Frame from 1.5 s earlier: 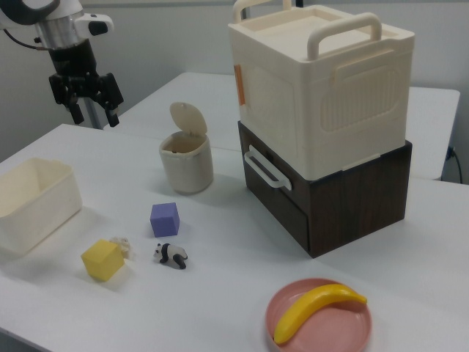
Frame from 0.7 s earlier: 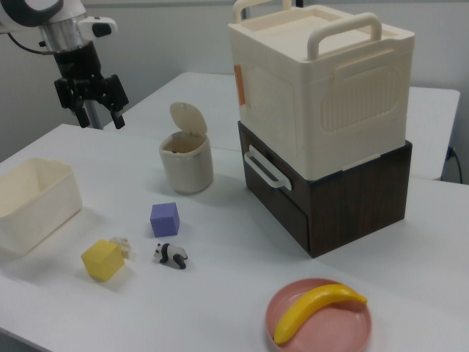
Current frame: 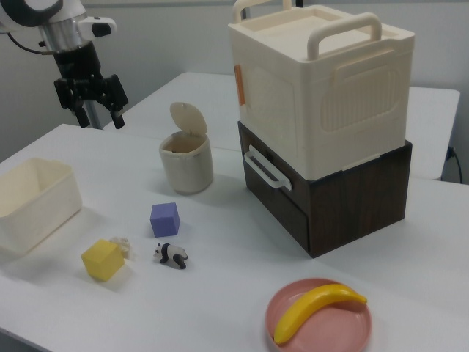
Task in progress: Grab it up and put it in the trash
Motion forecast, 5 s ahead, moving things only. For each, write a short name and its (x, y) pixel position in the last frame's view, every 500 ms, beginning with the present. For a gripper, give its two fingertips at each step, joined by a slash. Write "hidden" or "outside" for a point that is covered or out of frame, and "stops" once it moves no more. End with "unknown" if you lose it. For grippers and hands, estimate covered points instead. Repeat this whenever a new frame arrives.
gripper: (120, 127)/(88, 126) (122, 128)/(90, 128) (122, 128)/(90, 128) (122, 129)/(91, 128) (123, 129)/(91, 129) (123, 128)/(91, 128) (139, 141)/(108, 141) (143, 151)/(112, 152) (123, 173)/(91, 177) (121, 201)/(89, 205) (142, 217)/(111, 219)

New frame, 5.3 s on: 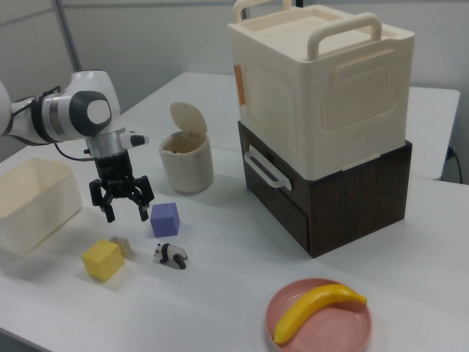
gripper: (144, 220)/(113, 221) (140, 218)/(110, 219) (136, 215)/(105, 217) (135, 205)/(105, 206) (135, 222)/(105, 223) (127, 206)/(97, 208) (125, 204)/(96, 206) (144, 215)/(115, 216) (138, 245)/(108, 246) (130, 248)/(99, 249) (134, 239)/(103, 241)

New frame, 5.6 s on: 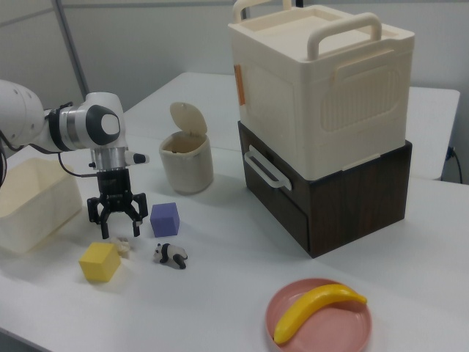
crumpled white paper: (120, 247) (126, 250) (128, 247) (126, 239) (116, 213) (116, 174) (132, 151) (159, 137) (180, 127) hidden hidden
gripper: (136, 236)/(107, 238) (125, 243)/(118, 243) (122, 244)/(121, 244) (123, 232)/(122, 232) (98, 207)/(97, 207) (97, 166)/(96, 166) (124, 134)/(123, 134) (155, 116)/(154, 116) (173, 123)/(172, 123) (181, 126)/(181, 126) (182, 124)/(173, 127)

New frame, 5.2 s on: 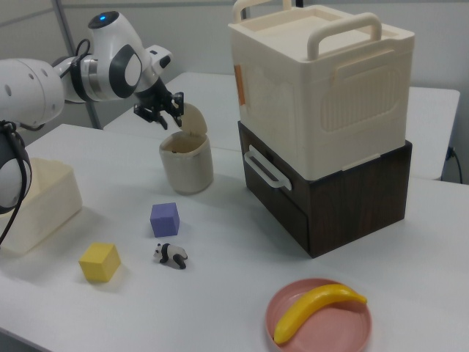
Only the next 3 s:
gripper: (179, 125)/(166, 128) (182, 117)/(153, 124) (154, 116)/(123, 121) (135, 122)/(105, 124) (130, 122)/(100, 124) (136, 114)/(108, 114) (136, 114)/(109, 114)

